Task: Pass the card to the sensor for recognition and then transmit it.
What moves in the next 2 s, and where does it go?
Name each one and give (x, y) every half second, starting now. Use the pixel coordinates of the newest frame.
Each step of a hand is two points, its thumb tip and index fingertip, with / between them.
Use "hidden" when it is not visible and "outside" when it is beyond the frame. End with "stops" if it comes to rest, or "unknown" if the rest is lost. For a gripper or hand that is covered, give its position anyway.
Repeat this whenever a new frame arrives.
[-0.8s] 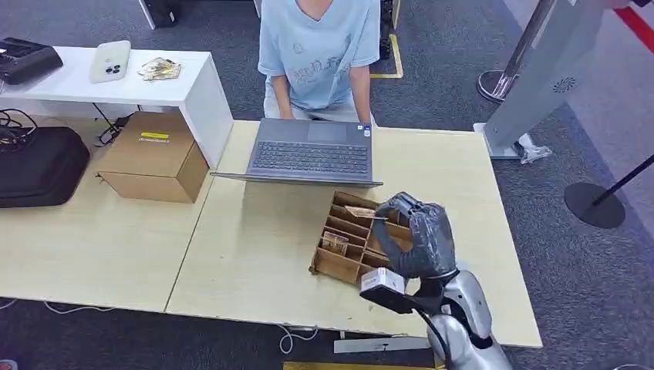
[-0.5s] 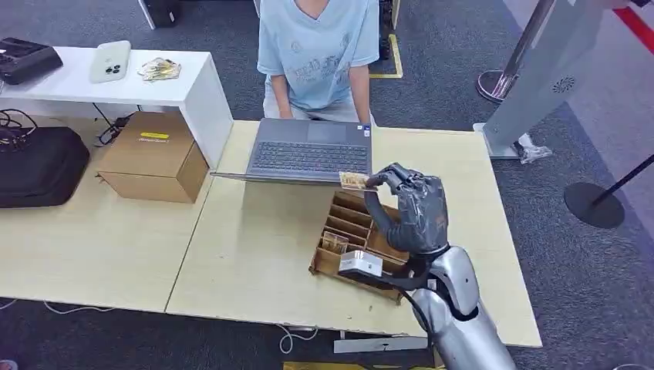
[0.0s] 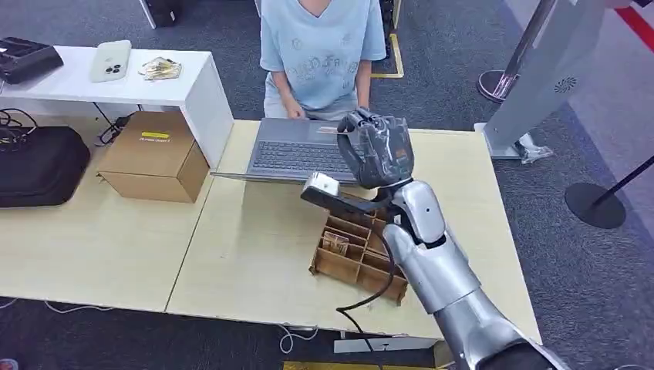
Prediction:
small tan printed card: (331, 130) (325, 113) (339, 114) (353, 114) (367, 114)
robot hand: (341, 136)/(340, 128) (335, 118)/(334, 109) (348, 118)/(347, 109) (362, 118)/(360, 109) (375, 118)/(373, 109)
human hand on the left: (306, 118)/(302, 123) (328, 109)/(326, 119) (339, 110)/(338, 119) (350, 111)/(350, 119) (362, 111)/(363, 119)
human hand on the right: (357, 117)/(359, 124) (345, 106)/(344, 116) (353, 107)/(353, 116) (360, 107)/(361, 116) (367, 107)/(370, 116)

